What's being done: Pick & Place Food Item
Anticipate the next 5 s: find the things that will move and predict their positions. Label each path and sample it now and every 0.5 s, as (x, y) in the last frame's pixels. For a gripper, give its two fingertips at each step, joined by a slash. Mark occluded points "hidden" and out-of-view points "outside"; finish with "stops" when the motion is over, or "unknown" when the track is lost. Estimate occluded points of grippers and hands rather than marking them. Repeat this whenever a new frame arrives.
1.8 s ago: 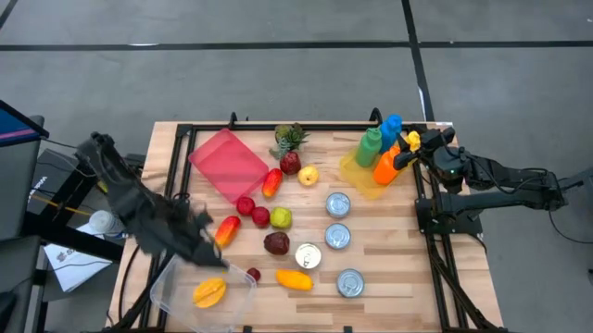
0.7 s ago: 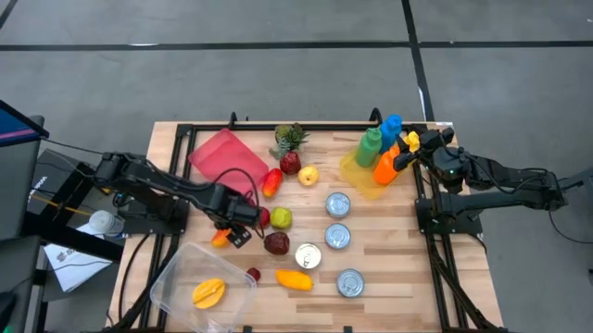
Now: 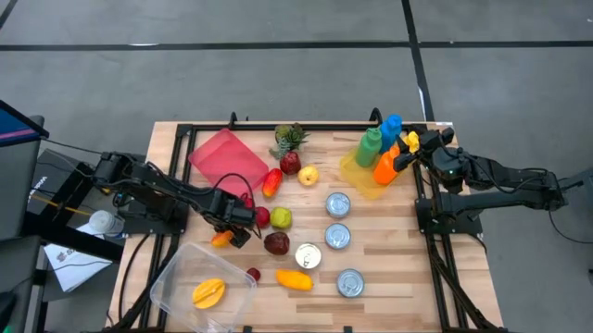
red-orange mango: (225, 233) (222, 230) (227, 232) (233, 231) (240, 227) (254, 215) (262, 206) (267, 198) (271, 191) (267, 181) (255, 203)
robot's left gripper: (222, 227)/(238, 241) (223, 230)/(234, 238) (229, 233)/(240, 239) (236, 232)/(247, 238) (242, 229)/(253, 234) (255, 212)/(264, 215) (271, 203)/(277, 203) (278, 198)/(281, 198) (278, 189)/(277, 189) (273, 181)/(271, 180) (273, 187)/(270, 187)
robot's right gripper: (396, 135)/(411, 127) (396, 135)/(411, 127) (396, 135)/(411, 127) (396, 135)/(411, 127) (396, 135)/(411, 127) (396, 135)/(411, 127) (396, 135)/(411, 127) (379, 147)/(382, 143) (378, 168)/(378, 167) (413, 157)/(413, 157) (379, 181)/(379, 181)

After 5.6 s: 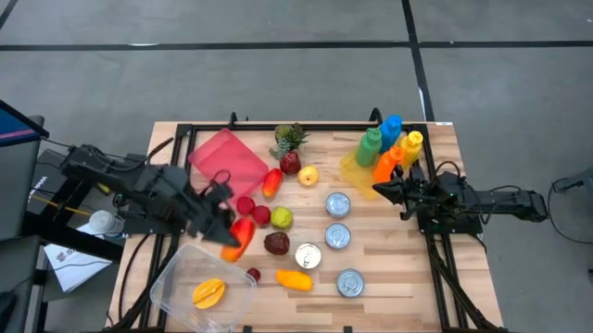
red-orange mango: (238, 240) (231, 261) (223, 283) (222, 298) (229, 304) stops
dark maroon fruit: (277, 243) (277, 243) (277, 243) (277, 243) (277, 243) (277, 243) (277, 243) (277, 244) (269, 250) stops
robot's left gripper: (243, 245)/(238, 249) (201, 279)/(203, 291) (207, 287)/(210, 302) (216, 295)/(219, 310) (216, 296)/(218, 317) (227, 269)/(230, 284) (263, 220)/(264, 240) (284, 234)/(284, 255) (280, 237)/(280, 257) (261, 233)/(265, 253) (263, 239)/(268, 258)

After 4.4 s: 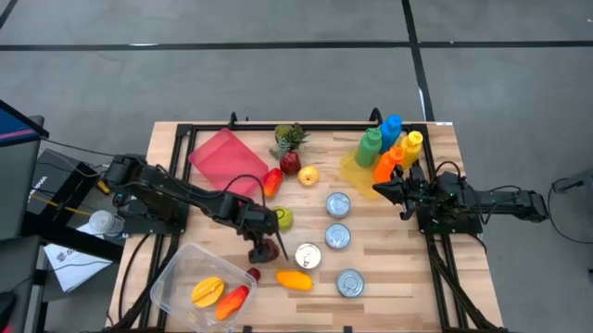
dark maroon fruit: (267, 250) (267, 250) (270, 251) (279, 241) (246, 247) (202, 291) (196, 285) (198, 283) (201, 281) (203, 280) (206, 279)
robot's left gripper: (265, 233)/(268, 253) (262, 236)/(267, 256) (267, 242)/(272, 261) (274, 237)/(283, 250) (238, 249)/(243, 253) (195, 290)/(207, 300) (186, 278)/(202, 291) (189, 270)/(205, 282) (189, 269)/(206, 283) (182, 274)/(200, 288) (192, 275)/(210, 288)

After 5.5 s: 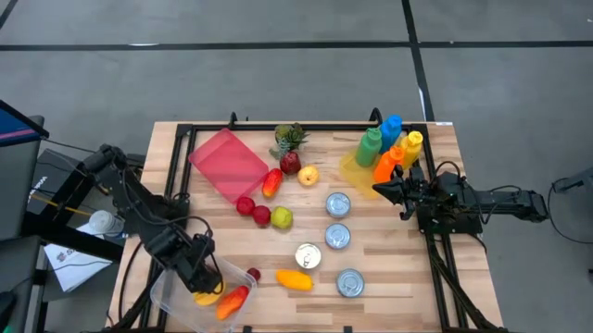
green apple: (282, 217) (282, 217) (282, 217) (282, 217) (282, 217) (283, 219) (283, 219) (284, 220) (294, 216) (306, 205) (318, 194)
robot's left gripper: (190, 274)/(209, 288) (196, 275)/(211, 283) (244, 238)/(249, 238) (281, 196)/(288, 209) (288, 213)/(294, 231) (288, 207)/(292, 230) (283, 205)/(286, 228) (284, 209)/(287, 229) (295, 205)/(300, 225) (312, 189)/(321, 209) (318, 180)/(328, 200)

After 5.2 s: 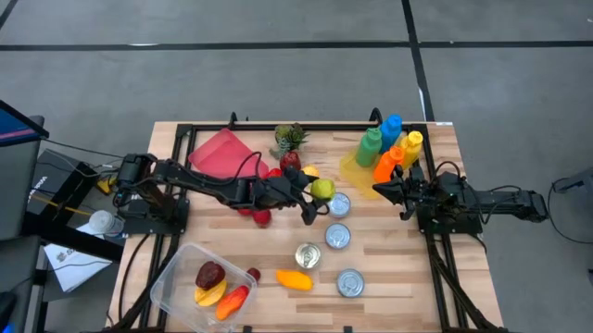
green apple: (322, 190) (317, 183) (307, 174) (296, 183) (266, 245) (202, 289) (178, 285) (181, 288) (190, 292) stops
yellow starfruit: (210, 291) (210, 291) (210, 291) (210, 291) (210, 291) (210, 291) (210, 291) (211, 295) (213, 302) stops
robot's left gripper: (320, 179)/(331, 198) (320, 173)/(330, 191) (306, 158)/(315, 176) (299, 165)/(302, 185) (265, 245)/(267, 258) (192, 279)/(205, 294) (179, 271)/(194, 286) (173, 272)/(189, 290) (189, 281)/(204, 295) (276, 223)/(283, 240) (303, 226)/(307, 247)

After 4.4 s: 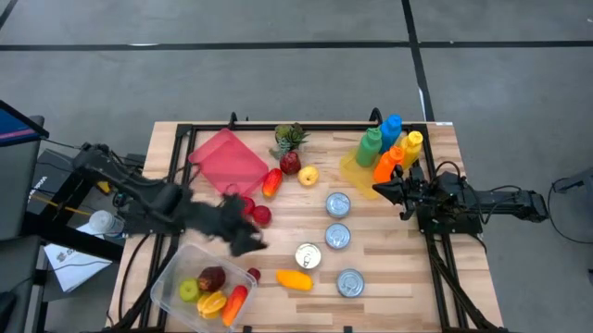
silver pull-tab can: (309, 256) (309, 256) (309, 256) (309, 256) (309, 260) (308, 258) (305, 239) (302, 222) (299, 211) stops
robot's left gripper: (264, 230)/(271, 244) (301, 225)/(305, 246) (304, 224)/(310, 243) (303, 226)/(309, 243) (303, 234)/(308, 250) (304, 244)/(304, 245) (303, 226)/(303, 226) (301, 211)/(301, 211) (301, 205)/(301, 205) (314, 202)/(315, 213) (315, 195)/(318, 219)

